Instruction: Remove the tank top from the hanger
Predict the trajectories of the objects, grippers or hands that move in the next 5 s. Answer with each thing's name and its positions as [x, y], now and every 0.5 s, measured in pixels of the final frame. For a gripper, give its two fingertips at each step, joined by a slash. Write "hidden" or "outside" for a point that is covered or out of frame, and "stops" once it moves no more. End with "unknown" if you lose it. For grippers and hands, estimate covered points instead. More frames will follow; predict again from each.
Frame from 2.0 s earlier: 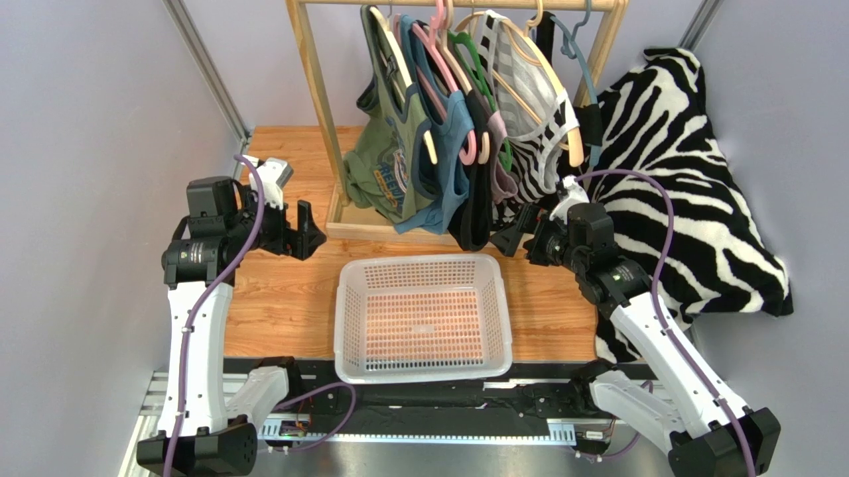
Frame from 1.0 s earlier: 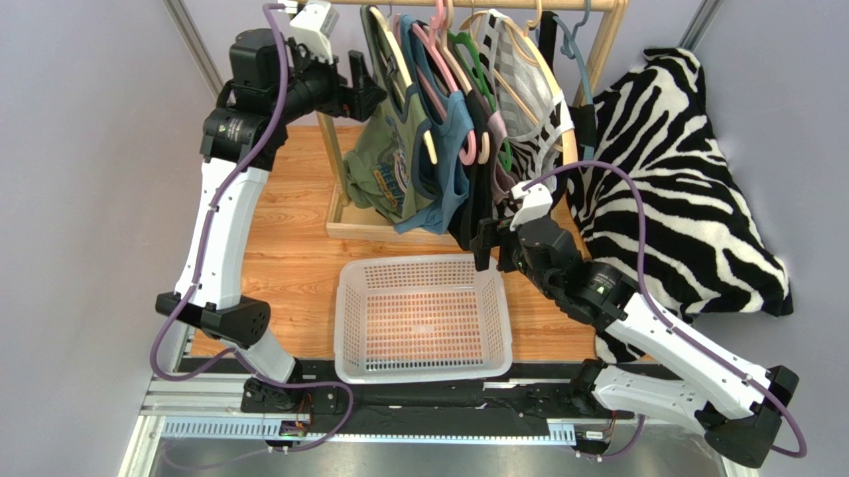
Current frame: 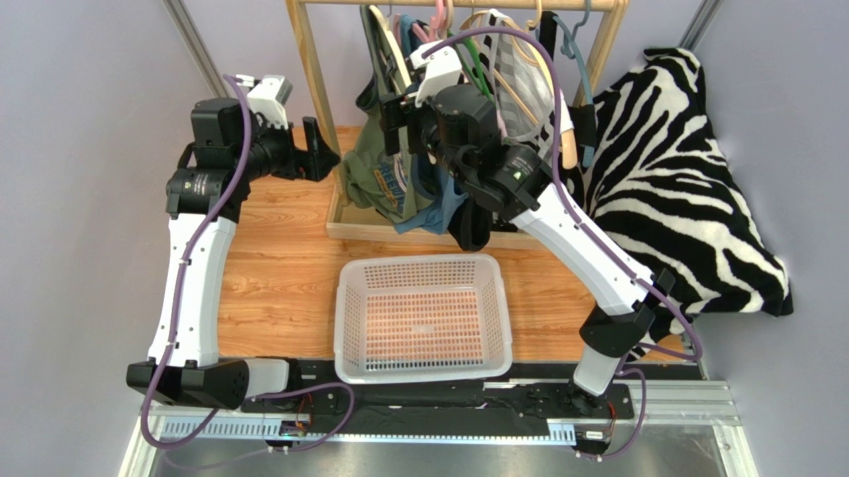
green printed tank top: [385, 148] [385, 150] [384, 149] [382, 143] [386, 146] [407, 160] [444, 157] [444, 193] [441, 229] [433, 248] [442, 297]
cream plastic hanger: [401, 77] [399, 77] [397, 77] [395, 76] [399, 79] [421, 83] [475, 67] [476, 85] [478, 97] [439, 130] [439, 213]
robot's left gripper: [300, 151]/[337, 157] [302, 161]/[339, 171] [301, 167]/[338, 178] [302, 171]/[338, 182] [302, 174]/[338, 186] [301, 166]/[338, 178] [302, 163]/[336, 188] [304, 162]/[338, 187] [302, 166]/[336, 192] [298, 176]/[333, 206] [311, 181]/[339, 211]
robot's right gripper: [383, 118]/[425, 109] [383, 107]/[417, 101] [398, 113]/[401, 113] [398, 101]/[402, 100] [407, 128]/[411, 127] [449, 139]/[453, 137] [566, 151]/[568, 146] [637, 183]/[636, 175] [625, 183]/[624, 176] [524, 186]/[526, 182] [498, 242]/[500, 239]

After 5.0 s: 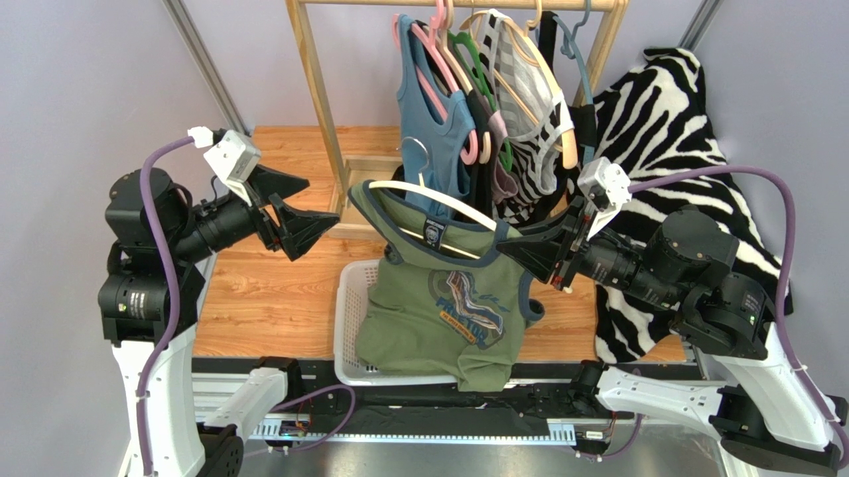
green printed tank top: [442, 297] [439, 292] [439, 291] [438, 291] [441, 296] [450, 310] [453, 323] [447, 326] [446, 325] [445, 311] [439, 290]
cream plastic hanger: [439, 213] [425, 203] [422, 202] [432, 203] [452, 211] [454, 213] [442, 215] [411, 237] [392, 240] [366, 217] [350, 182]
robot's left gripper: [308, 180]/[338, 211] [344, 194]/[367, 214] [358, 185]/[358, 185] [336, 178]/[336, 178] [341, 192]/[341, 192] [353, 223]/[363, 229] [310, 199]/[337, 237] [348, 194]/[360, 237] [356, 227]/[356, 228] [336, 187]/[337, 189] [310, 163]/[311, 164]
robot's right gripper: [497, 243]/[499, 240] [489, 235]/[491, 231] [482, 233]/[484, 229] [498, 236]/[501, 233] [528, 252]/[530, 249] [534, 254]/[536, 250] [518, 250]/[520, 246] [474, 261]/[476, 257] [464, 256]/[466, 252] [457, 234]/[467, 218] [475, 213]/[498, 196]

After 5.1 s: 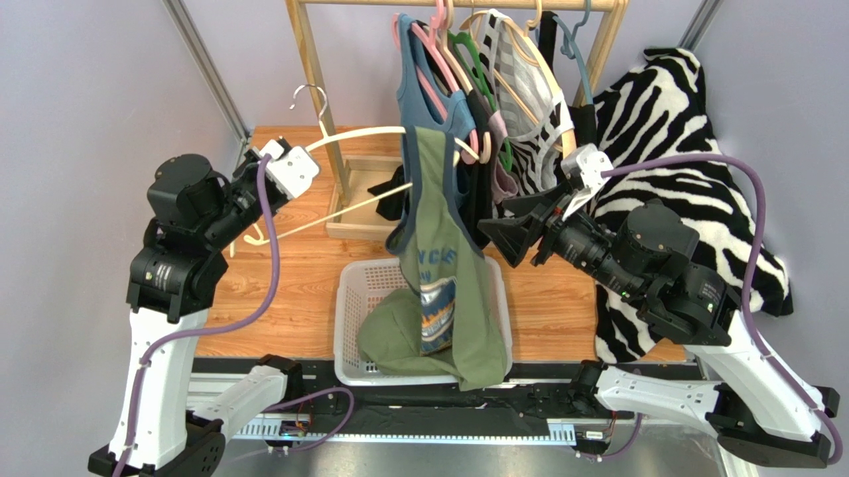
green printed tank top: [438, 285] [425, 285] [424, 293] [431, 291] [451, 304] [439, 321] [431, 330] [438, 325] [451, 311] [450, 298] [449, 296]
cream plastic hanger: [348, 174] [345, 175] [339, 200] [342, 201] [345, 191] [332, 136] [333, 136] [333, 140] [332, 144] [334, 152] [330, 155]
white plastic basket: [423, 319] [423, 319] [423, 319] [423, 319] [423, 319] [423, 319] [423, 319] [432, 312] [447, 298] [448, 289] [447, 288]
robot's left gripper: [296, 154]/[297, 156] [294, 160]/[296, 161] [293, 184]/[294, 185] [291, 180]/[292, 181] [294, 189]/[294, 191] [268, 129]/[269, 130] [269, 132]/[270, 133] [268, 137]/[269, 138] [268, 141]/[270, 142] [268, 147]/[270, 148] [266, 150]/[267, 152]
robot's right gripper: [477, 222]/[499, 205] [423, 227]/[443, 214] [424, 225]/[433, 219] [460, 220]/[460, 220] [511, 203]/[511, 203] [427, 266]/[427, 266] [414, 310]/[420, 305] [423, 283]/[425, 282] [435, 259]/[437, 258] [404, 275]/[405, 275] [380, 263]/[381, 263]

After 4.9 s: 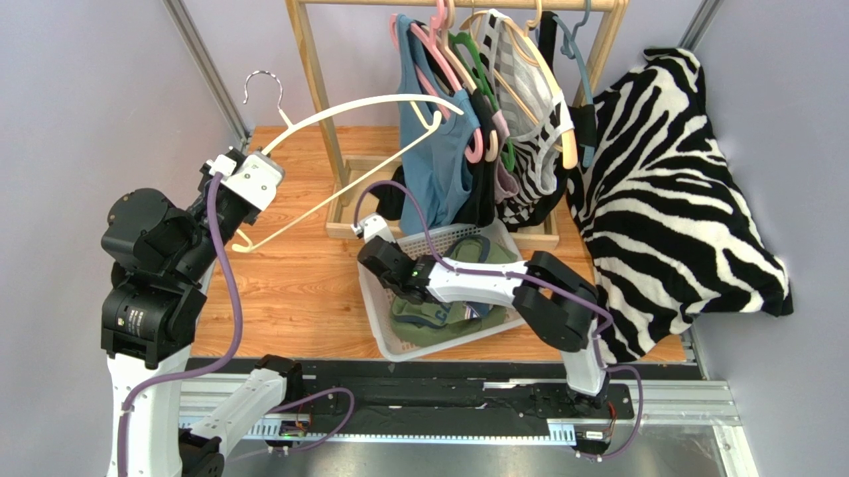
cream plastic hanger: [330, 154] [330, 163] [351, 215] [361, 239] [358, 249] [370, 233] [384, 147] [382, 116] [388, 106] [376, 72] [380, 49]
robot's left gripper: [265, 150]/[267, 151] [266, 156]/[268, 157] [301, 196]/[302, 197] [311, 215]/[312, 216] [311, 222]/[311, 224] [297, 177]/[322, 216] [226, 125]/[284, 165] [208, 150]/[270, 185] [217, 158]/[276, 192] [223, 161]/[281, 195] [228, 167]/[284, 200]
robot's right gripper: [386, 266]/[387, 265] [390, 257]/[396, 254] [393, 292]/[402, 271] [410, 257]/[421, 234] [414, 269]/[421, 255] [425, 259]/[426, 257] [435, 167]/[438, 165] [419, 149]/[422, 148] [435, 147]/[438, 145] [411, 113]/[414, 112] [410, 94]/[413, 93]

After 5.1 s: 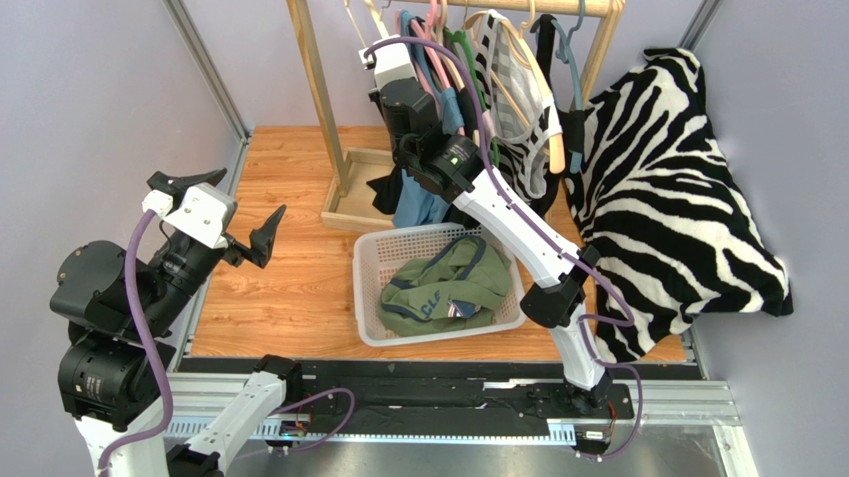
cream plastic hanger: [381, 42] [362, 38] [352, 46] [359, 69] [362, 79] [372, 72] [370, 75] [364, 78] [363, 76] [371, 77] [375, 76]
blue tank top: [426, 138] [426, 138] [426, 138] [426, 138] [426, 138] [426, 138] [426, 138] [426, 138] [426, 138] [436, 139] [446, 141]
pink plastic hanger: [432, 82] [432, 82] [432, 82] [432, 82] [432, 82] [430, 81] [427, 79] [428, 78] [429, 78] [448, 79] [466, 78]
robot's left gripper: [228, 168]/[284, 202] [233, 171]/[288, 205] [238, 170]/[292, 205] [246, 170]/[299, 206] [250, 172]/[302, 208] [254, 173]/[304, 210] [258, 176]/[307, 213] [280, 177]/[324, 207] [278, 179]/[322, 210] stops
robot's right gripper: [404, 94]/[407, 93] [383, 94]/[386, 94] [357, 104]/[365, 102] [331, 172]/[356, 156] [401, 103]/[437, 91] [421, 119]/[454, 112] [434, 123]/[467, 115] [447, 112]/[480, 106] [439, 128]/[452, 125] [477, 124]/[480, 124] [494, 126]/[496, 126]

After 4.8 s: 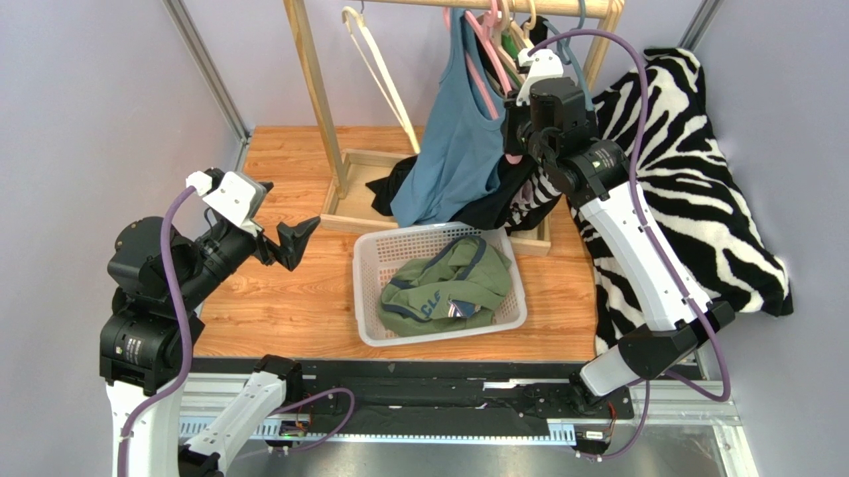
cream plastic hanger: [379, 76] [364, 77] [378, 77] [361, 80] [358, 60] [360, 71] [367, 75] [372, 75] [369, 78] [362, 74] [353, 72]
blue tank top: [456, 143] [422, 135] [447, 136] [464, 174] [449, 208] [432, 219] [452, 216] [437, 255] stops
pink plastic hanger: [486, 80] [421, 74] [453, 74] [467, 130] [465, 118] [440, 127] [436, 150] [427, 208] [427, 216] stops
robot's left gripper: [273, 182]/[319, 214] [274, 183]/[319, 214] [274, 183]/[319, 214] [279, 178]/[323, 211] [284, 178]/[327, 212] [281, 186]/[324, 223] [289, 176]/[330, 212] [316, 174]/[351, 197] [330, 177]/[357, 195] [338, 194]/[364, 210] [349, 191]/[349, 191]
robot's right gripper: [505, 127]/[507, 127] [449, 117]/[452, 117] [488, 117]/[490, 116] [519, 192]/[521, 191] [570, 206]/[572, 203] [514, 186]/[516, 184] [520, 204]/[521, 201] [497, 249]/[498, 247] [496, 254]/[498, 252] stops

